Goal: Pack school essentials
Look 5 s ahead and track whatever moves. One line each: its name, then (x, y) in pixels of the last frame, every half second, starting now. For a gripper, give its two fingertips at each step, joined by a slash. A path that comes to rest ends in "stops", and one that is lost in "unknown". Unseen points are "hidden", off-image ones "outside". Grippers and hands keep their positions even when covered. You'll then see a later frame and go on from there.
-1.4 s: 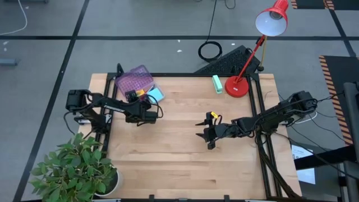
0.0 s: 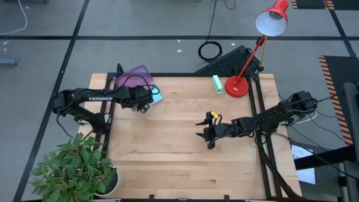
robot's left gripper: (132, 94)/(140, 101) (132, 93)/(140, 101) (128, 93)/(135, 101) (129, 94)/(134, 100) (132, 95)/(135, 100) (135, 94)/(137, 97) (134, 98)/(137, 103) (137, 95)/(143, 102) (155, 89)/(157, 91) (154, 96)/(154, 96) (150, 107)/(150, 107)
robot's right gripper: (195, 133)/(195, 125) (195, 132)/(195, 124) (195, 132)/(195, 124) (195, 132)/(195, 124) (195, 132)/(195, 124) (195, 132)/(195, 124) (195, 132)/(195, 124) (195, 132)/(195, 124) (193, 130)/(193, 124) (200, 120)/(200, 120) (210, 115)/(210, 115)

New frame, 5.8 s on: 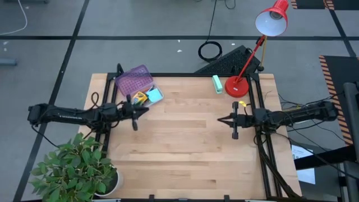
robot's left gripper: (149, 108)/(150, 109) (147, 112)/(147, 112) (145, 112)/(145, 112) (145, 114)/(145, 115) (145, 118)/(145, 118) (143, 123)/(143, 123) (140, 125)/(140, 125) (140, 122)/(140, 122) stops
robot's right gripper: (218, 119)/(218, 119) (222, 118)/(222, 118) (228, 119)/(228, 119) (225, 116)/(225, 116) stops

